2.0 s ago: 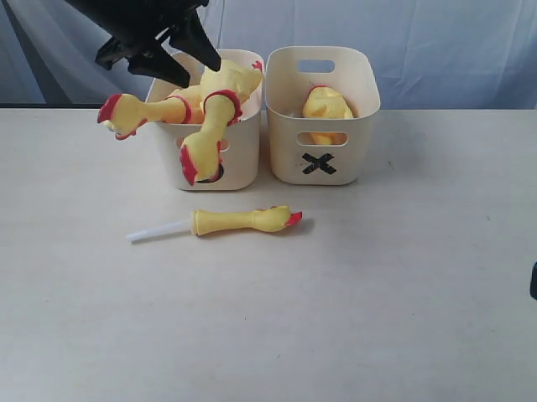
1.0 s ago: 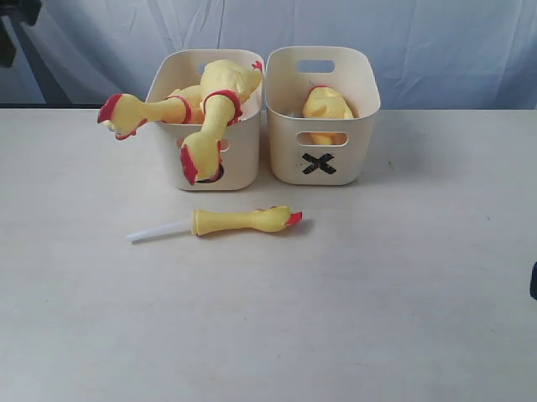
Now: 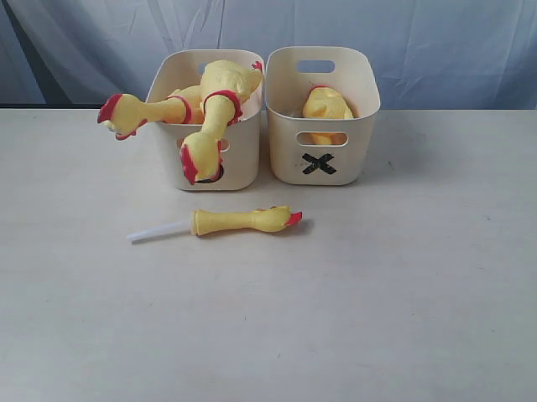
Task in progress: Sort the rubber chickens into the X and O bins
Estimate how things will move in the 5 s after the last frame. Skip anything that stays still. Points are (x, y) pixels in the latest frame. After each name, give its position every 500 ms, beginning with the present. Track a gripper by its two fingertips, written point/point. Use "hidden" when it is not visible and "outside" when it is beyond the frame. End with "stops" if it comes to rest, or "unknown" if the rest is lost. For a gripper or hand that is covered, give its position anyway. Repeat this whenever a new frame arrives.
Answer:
rubber chicken head with white tube: (223, 223) (223, 223) (223, 223) (223, 223) (223, 223) (224, 220) (222, 222) (219, 232) (232, 248) (232, 226) (201, 52)
robot's right gripper: outside (436, 179)/(436, 179) (343, 168)/(343, 168) (277, 223)/(294, 187) (263, 227)/(276, 189) (257, 231)/(268, 204) (256, 233)/(266, 214) (244, 239)/(253, 222) (276, 260)/(285, 241) (283, 237)/(292, 215) (250, 95)/(269, 77)

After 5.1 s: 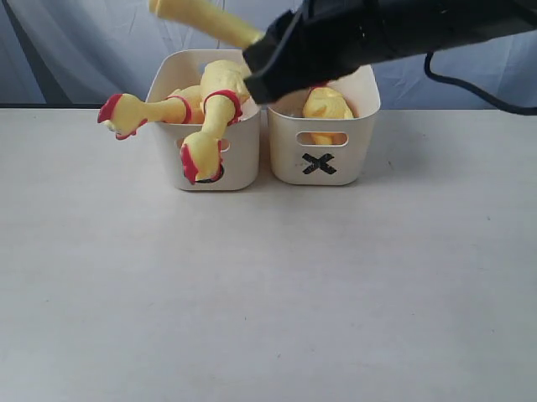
rubber chicken head with white tube: (195, 13) hidden hidden hidden (303, 54) (301, 87) (300, 107) stops
robot's right gripper: (248, 57)/(270, 41) outside (323, 31)/(343, 31) (310, 75)/(327, 79) (303, 87)/(325, 94) (292, 67)/(328, 80) (318, 28)/(318, 28) (398, 69)/(398, 69) (491, 122)/(491, 121) outside outside

